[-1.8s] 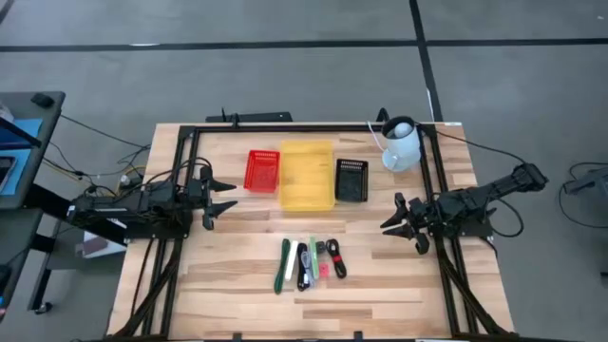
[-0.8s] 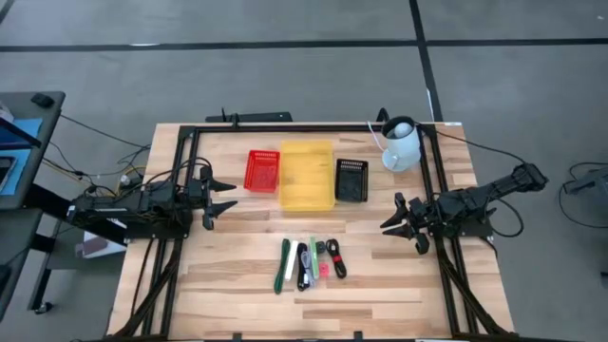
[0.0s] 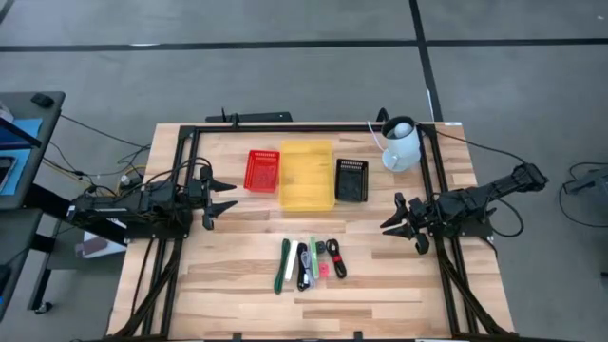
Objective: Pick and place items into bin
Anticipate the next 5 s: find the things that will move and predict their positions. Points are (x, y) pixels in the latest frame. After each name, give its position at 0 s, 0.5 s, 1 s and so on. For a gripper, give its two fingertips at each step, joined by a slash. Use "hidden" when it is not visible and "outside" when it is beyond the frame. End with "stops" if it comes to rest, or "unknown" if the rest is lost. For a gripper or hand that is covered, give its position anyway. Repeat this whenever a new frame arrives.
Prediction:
robot's right gripper: (382, 233)/(380, 228) (382, 233)/(380, 228) (382, 233)/(380, 228) (382, 233)/(380, 227) (381, 231)/(379, 225) (381, 222)/(379, 216) (399, 201)/(399, 194) (389, 197)/(389, 188) (369, 221)/(367, 203) (356, 196)/(360, 179) (342, 194)/(350, 179)

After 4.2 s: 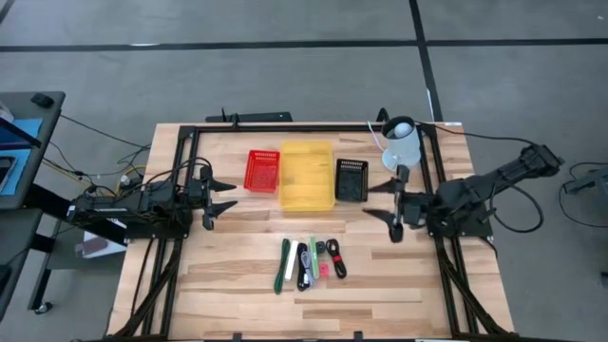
robot's right gripper: (361, 208)/(363, 190) (351, 195)/(356, 178) (337, 199)/(346, 185) (328, 224)/(338, 215) (321, 242)/(332, 237) (313, 247)/(324, 243) (305, 252)/(315, 250) (310, 258)/(321, 255) (313, 253)/(323, 249) stops

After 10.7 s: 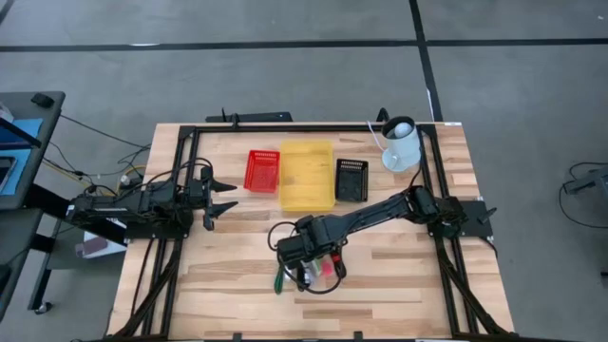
green and white box: (313, 256) (314, 249) (316, 229) (324, 199) (346, 193) (357, 180) (357, 173) (356, 172) (355, 172) (354, 174) (350, 178)
robot's right gripper: (311, 253)/(315, 251) (315, 244)/(320, 242) (315, 225)/(319, 223) (316, 199)/(320, 197) (344, 188)/(348, 187) (355, 173)/(359, 172) (354, 164)/(358, 163) stops

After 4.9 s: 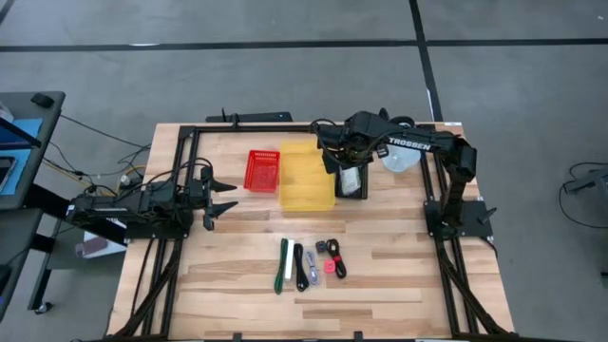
robot's right gripper: (350, 165)/(357, 163) (349, 165)/(357, 163) (335, 176)/(343, 173) (329, 203)/(336, 200) (325, 232)/(332, 230) (304, 246)/(312, 243) (291, 248)/(303, 245) (290, 248)/(303, 244) (288, 248)/(301, 244) (261, 249)/(272, 247) (248, 248)/(258, 248)

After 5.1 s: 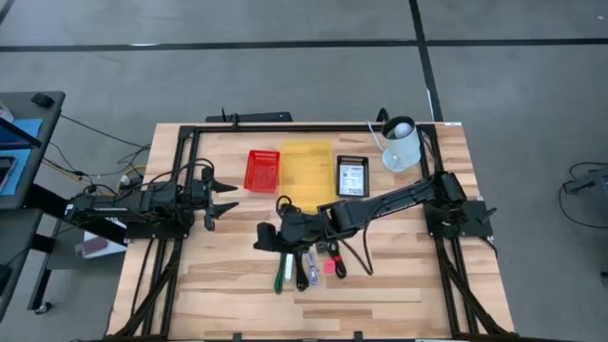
robot's right gripper: (255, 244)/(266, 246) (290, 223)/(303, 229) (288, 226)/(302, 232) (284, 232)/(298, 236) (285, 235)/(299, 241) (282, 240)/(295, 248) (281, 242)/(294, 245) (278, 238)/(292, 239) (281, 236)/(294, 236) (281, 242)/(293, 243) (282, 244)/(294, 245)

